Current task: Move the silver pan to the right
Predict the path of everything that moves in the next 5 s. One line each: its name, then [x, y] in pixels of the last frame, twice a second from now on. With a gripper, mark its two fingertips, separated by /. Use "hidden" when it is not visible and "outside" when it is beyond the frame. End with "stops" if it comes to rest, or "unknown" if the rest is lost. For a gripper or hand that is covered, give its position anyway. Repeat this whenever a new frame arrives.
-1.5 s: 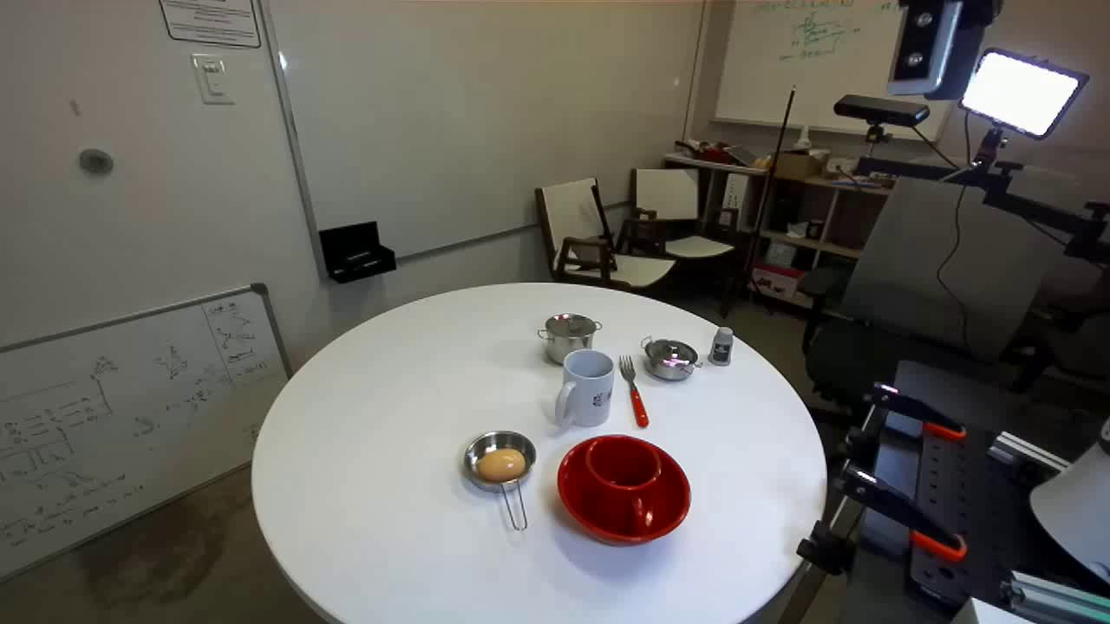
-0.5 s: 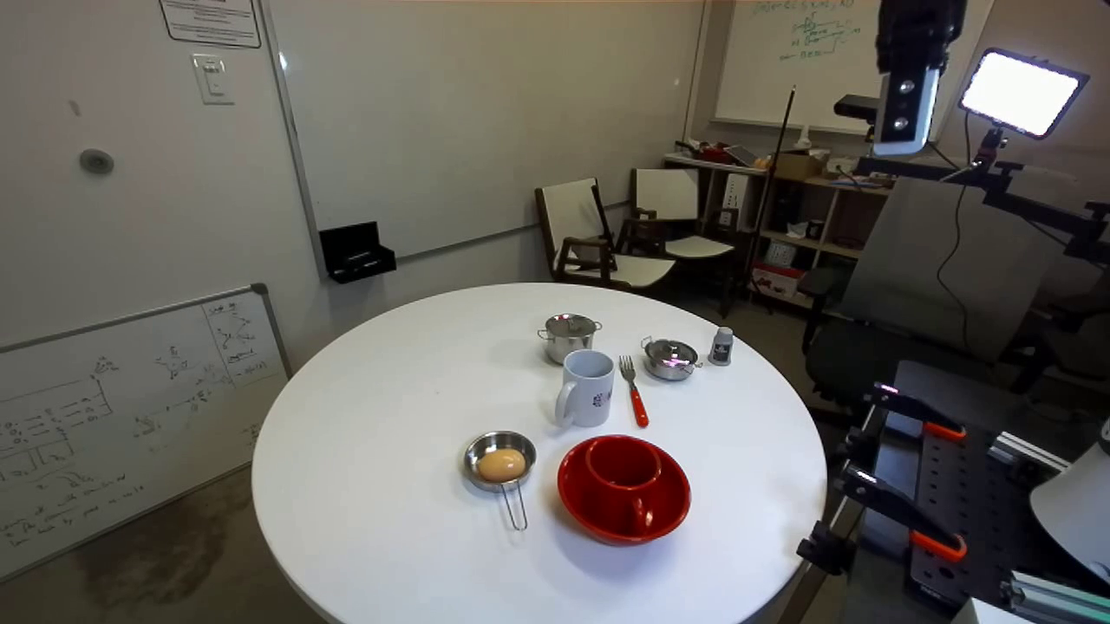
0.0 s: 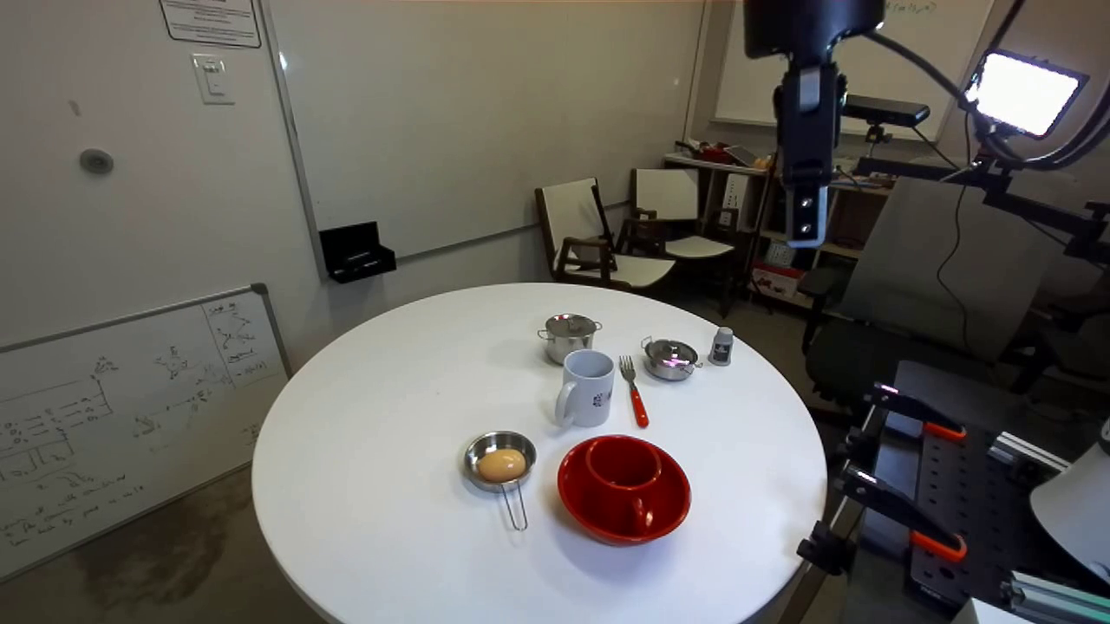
gripper: [800, 205]/[798, 243] [713, 240]/[728, 280] [708, 241]/[722, 281] [629, 247]/[641, 292] [545, 300]/[560, 347] [508, 338]/[524, 381] [505, 341]/[520, 384] [493, 355]/[510, 398] [471, 366]/[491, 408] [462, 389]/[487, 428] [456, 403]/[485, 439]

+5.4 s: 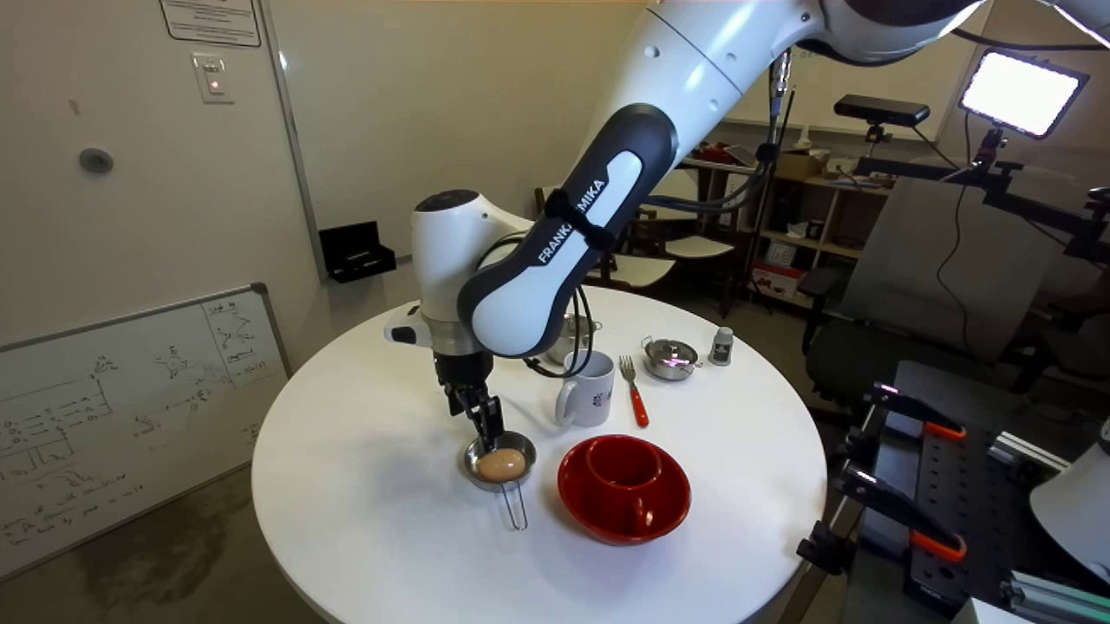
small silver pan: [501, 461] [501, 461] [501, 461] [499, 461] [494, 458] [494, 458] [487, 459] [485, 452] [489, 441] [500, 420] [561, 406]
brown egg: [501, 465] [501, 465] [501, 465] [501, 464] [494, 449] [500, 459] [494, 463] [492, 457] [496, 444] [507, 421] [567, 407]
gripper: [458, 412]/[487, 447] [460, 417]/[486, 449] [467, 426]/[485, 448] [472, 434]/[489, 455] [478, 438]/[480, 441] [478, 437]/[480, 440] [479, 439]/[481, 441] [472, 430]/[474, 432] [484, 422]/[485, 424] [491, 398]/[492, 400] [551, 381]/[552, 384]

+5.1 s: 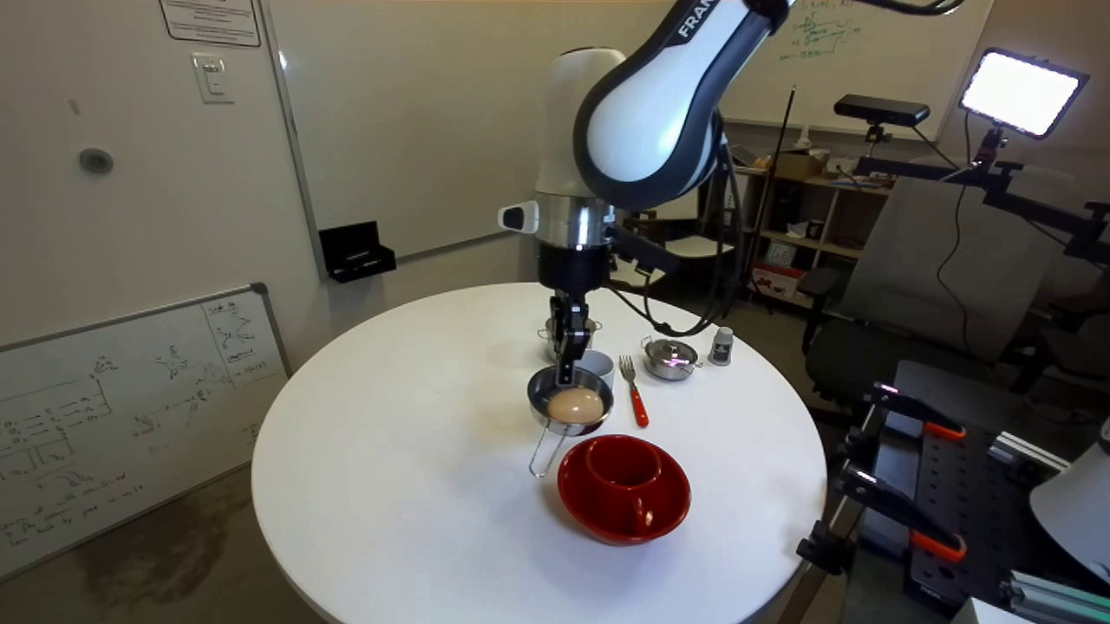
small silver pan: [569, 404] [629, 399] [628, 399] [644, 389] [660, 386] [676, 392] [691, 399] [676, 413] [676, 421] [683, 425] [687, 427]
brown egg: [576, 406] [636, 402] [635, 402] [648, 391] [661, 388] [673, 395] [685, 402] [669, 416] [668, 423] [674, 425] [680, 426]
gripper: [563, 381]/[564, 383] [624, 373]/[625, 375] [623, 376]/[624, 379] [643, 369]/[643, 371] [674, 369]/[673, 370] [706, 379]/[704, 380] [719, 387]/[716, 388] [702, 406]/[699, 407] [699, 418]/[696, 419] [716, 419]/[712, 420] [731, 417]/[705, 419]

